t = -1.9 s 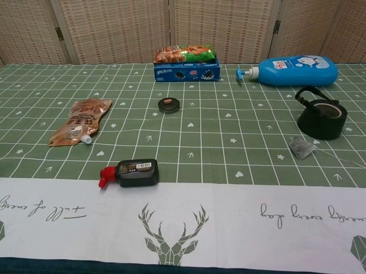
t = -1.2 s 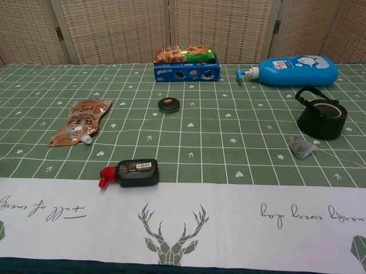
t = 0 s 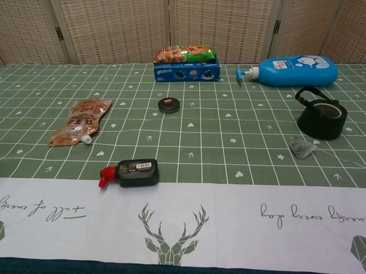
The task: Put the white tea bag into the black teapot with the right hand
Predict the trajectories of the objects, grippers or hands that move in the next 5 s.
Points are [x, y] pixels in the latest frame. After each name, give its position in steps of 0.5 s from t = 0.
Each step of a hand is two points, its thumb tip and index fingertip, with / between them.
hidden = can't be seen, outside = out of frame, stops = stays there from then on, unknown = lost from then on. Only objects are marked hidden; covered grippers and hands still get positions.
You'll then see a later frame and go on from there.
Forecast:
white tea bag: [301, 148] [301, 148] [301, 148] [301, 148] [301, 148] [301, 148] [301, 148] [355, 118] [347, 101] [312, 93] [363, 100]

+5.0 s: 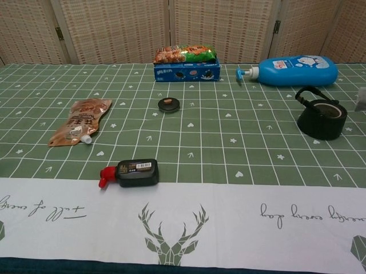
white tea bag: [363, 100] [311, 95] [325, 98] [333, 107] stops
right robot hand: outside [359, 38]/[364, 27] outside outside [356, 78]/[359, 67] [364, 80]/[340, 55] outside [365, 100]/[361, 67] [365, 114]/[349, 83] [365, 119]/[347, 82] [365, 126]/[344, 91]

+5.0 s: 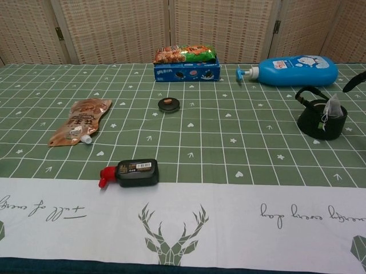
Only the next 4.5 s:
white tea bag: [333, 107] [332, 108] [331, 109] [328, 110] [329, 110] [330, 111] [328, 113] stops
right robot hand: [365, 126]/[344, 91] [365, 131]/[336, 99] [360, 137]/[328, 108] [354, 141]/[325, 113] [364, 136]/[335, 114] [354, 138]/[325, 114] [348, 144]/[322, 115] [357, 133]/[327, 110] outside outside

